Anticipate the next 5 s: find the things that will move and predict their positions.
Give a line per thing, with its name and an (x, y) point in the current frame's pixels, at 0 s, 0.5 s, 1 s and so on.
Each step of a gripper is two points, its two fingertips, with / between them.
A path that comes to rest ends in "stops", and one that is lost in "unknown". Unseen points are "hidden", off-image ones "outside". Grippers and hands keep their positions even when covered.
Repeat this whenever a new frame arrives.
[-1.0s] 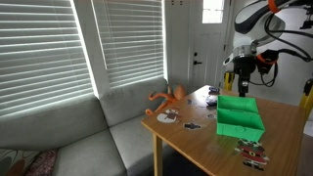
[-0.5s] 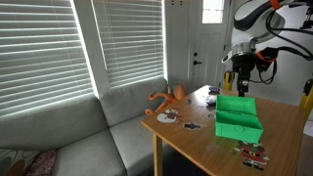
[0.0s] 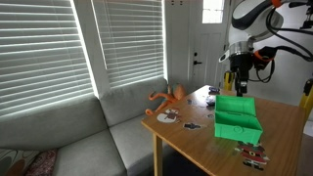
green toy treasure chest: (237, 120) (236, 119) (236, 119) (235, 122) (234, 126) stops
gripper: (241, 99)/(244, 94) (238, 97)/(241, 93) (239, 96)/(244, 93) (237, 97)/(243, 95) (234, 100)/(239, 102) (236, 100)/(242, 102) (238, 101)/(246, 104) (239, 104)/(250, 108) (241, 109)/(253, 115) (243, 114)/(256, 121) (243, 119)/(256, 128)

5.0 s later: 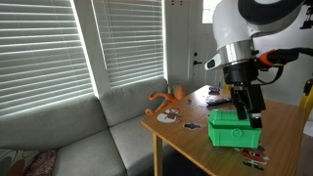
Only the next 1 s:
gripper: (243, 119)/(256, 128) (244, 124)/(255, 133) (244, 124)/(254, 134)

